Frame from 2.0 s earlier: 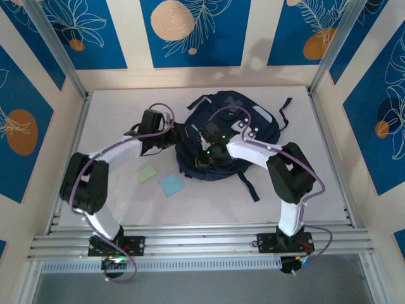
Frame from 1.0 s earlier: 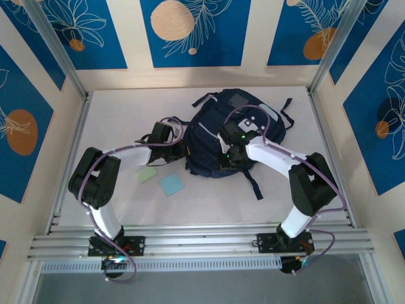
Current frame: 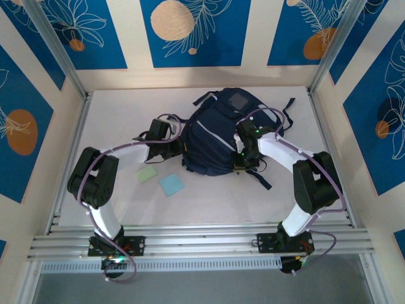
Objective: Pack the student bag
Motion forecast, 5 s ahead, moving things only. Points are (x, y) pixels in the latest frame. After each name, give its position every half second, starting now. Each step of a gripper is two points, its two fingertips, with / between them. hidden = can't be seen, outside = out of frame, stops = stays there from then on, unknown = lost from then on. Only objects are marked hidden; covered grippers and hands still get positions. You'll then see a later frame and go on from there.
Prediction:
robot's left gripper: (184, 149)/(184, 149) (183, 148)/(183, 148) (182, 145)/(182, 145) (180, 148)/(180, 148) (180, 149)/(180, 149) (182, 148)/(182, 148) (184, 149)/(184, 149) (178, 148)/(184, 146) (196, 154)/(205, 154) (207, 154)/(217, 154) (211, 160)/(216, 160)
robot's right gripper: (238, 170)/(238, 170) (264, 148)/(264, 148) (266, 148)/(266, 148) (244, 147)/(253, 148) (229, 146)/(246, 148) (215, 157)/(232, 159) (212, 158)/(226, 162) (233, 145)/(243, 149) (234, 146)/(234, 146) (230, 140)/(230, 141) (230, 141)/(230, 141)

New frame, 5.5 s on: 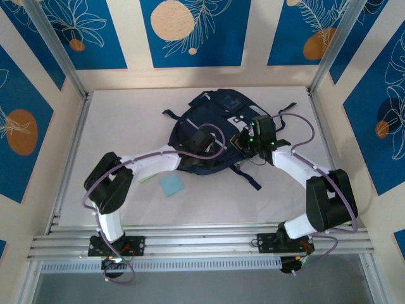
navy backpack: (221, 131) (218, 133) (217, 136) (219, 140) (219, 140) (219, 139) (220, 138) (220, 135) stops
robot's left gripper: (210, 159)/(210, 159) (201, 153)/(201, 153) (223, 158)/(223, 158) (230, 157)/(230, 157) (229, 160)/(230, 160) (208, 161)/(208, 161) (190, 154)/(190, 154) (187, 137)/(187, 137) (155, 142)/(176, 148) (133, 153)/(154, 148) (131, 157)/(150, 148)
robot's right gripper: (233, 141)/(233, 141) (239, 140)/(239, 140) (244, 122)/(251, 128) (244, 139)/(251, 147) (244, 152)/(244, 152) (247, 151)/(248, 151) (247, 150)/(247, 150) (244, 145)/(244, 145) (224, 144)/(239, 146) (175, 181)/(194, 173) (164, 190)/(182, 178)

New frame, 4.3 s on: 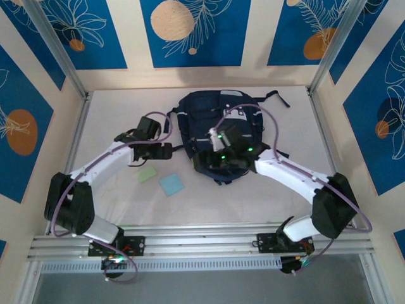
blue sticky note pad: (171, 184) (171, 185) (171, 185) (189, 166) (210, 141) (248, 141) (270, 150) (269, 152) (257, 150) (235, 143) (233, 141)
robot's left gripper: (144, 152)/(167, 152) (131, 155)/(150, 146) (131, 157)/(149, 148) (130, 157)/(149, 147) (140, 147)/(159, 141) (189, 134)/(206, 142) (216, 143)/(225, 155) (223, 145)/(223, 145) (224, 135)/(224, 135) (228, 129)/(228, 129) (229, 129)/(229, 129)
robot's right gripper: (195, 163)/(213, 159) (159, 188)/(178, 177) (166, 191)/(183, 179) (168, 190)/(180, 181) (182, 158)/(196, 152) (247, 139)/(261, 143) (266, 148)/(279, 155) (266, 148)/(277, 154) (249, 148)/(260, 153) (229, 141)/(249, 147) (234, 146)/(247, 150)

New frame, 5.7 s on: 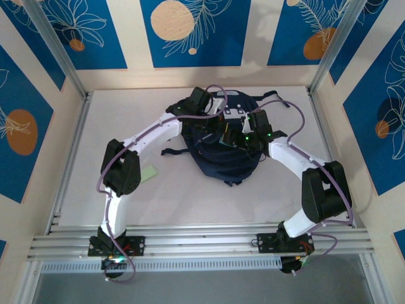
green sticky note pad: (146, 174) (146, 174) (146, 174) (147, 175) (147, 179) (156, 175) (176, 163) (195, 154) (208, 151) (228, 145) (248, 141)
robot's left gripper: (227, 129)/(227, 129) (186, 124)/(200, 124) (148, 152)/(167, 151) (141, 164)/(158, 161) (141, 182)/(159, 179) (141, 186)/(156, 186) (157, 174)/(166, 175) (189, 159)/(197, 163) (199, 156)/(207, 161) (196, 154)/(210, 162) (206, 144)/(221, 157)
robot's right gripper: (224, 139)/(235, 143) (227, 147)/(246, 151) (224, 147)/(242, 152) (221, 149)/(240, 152) (221, 147)/(240, 151) (221, 147)/(240, 151) (218, 147)/(236, 151) (206, 142)/(218, 144) (205, 144)/(215, 147) (212, 146)/(213, 146) (260, 136)/(261, 137)

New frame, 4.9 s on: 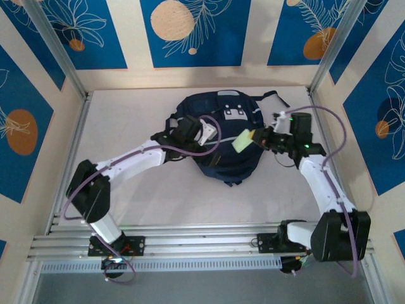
navy backpack: (221, 134) (221, 134) (221, 134) (229, 143) stops
green sticky note pad: (243, 141) (270, 142) (265, 149) (250, 152) (240, 150) hidden hidden hidden hidden hidden hidden
robot's left gripper: (200, 145)/(216, 157) (221, 142)/(231, 155) (228, 147)/(228, 147) (242, 142)/(242, 142) (244, 141)/(245, 141) (244, 141)/(244, 141) (207, 134)/(219, 134) (203, 156)/(209, 154) (210, 167)/(217, 170) (211, 163)/(221, 168) (208, 166)/(214, 169)
robot's right gripper: (249, 136)/(250, 136) (279, 139)/(279, 139) (273, 145)/(274, 146) (258, 149)/(258, 149) (242, 145)/(243, 147) (260, 146)/(266, 156) (260, 151)/(270, 164) (258, 157)/(267, 169) stops

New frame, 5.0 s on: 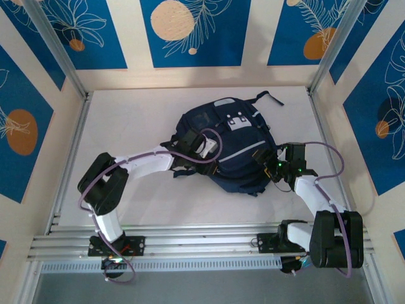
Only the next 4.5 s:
navy backpack: (228, 144) (227, 144) (215, 149) (214, 149) (214, 149) (215, 149) (216, 147) (218, 146) (216, 139) (204, 133)
robot's left gripper: (207, 165)/(214, 169) (214, 173)/(214, 173) (229, 189)/(229, 189) (234, 182)/(243, 186) (203, 165)/(215, 165) (201, 160)/(214, 158) (206, 161)/(211, 160) (206, 157)/(207, 157) (195, 141)/(197, 140) (177, 153)/(190, 149)
robot's right gripper: (255, 157)/(265, 168) (253, 159)/(261, 168) (248, 160)/(256, 167) (247, 159)/(257, 167) (240, 167)/(252, 171) (229, 175)/(238, 174) (229, 178)/(239, 177) (232, 179)/(232, 179) (211, 170)/(211, 170) (194, 160)/(194, 160)

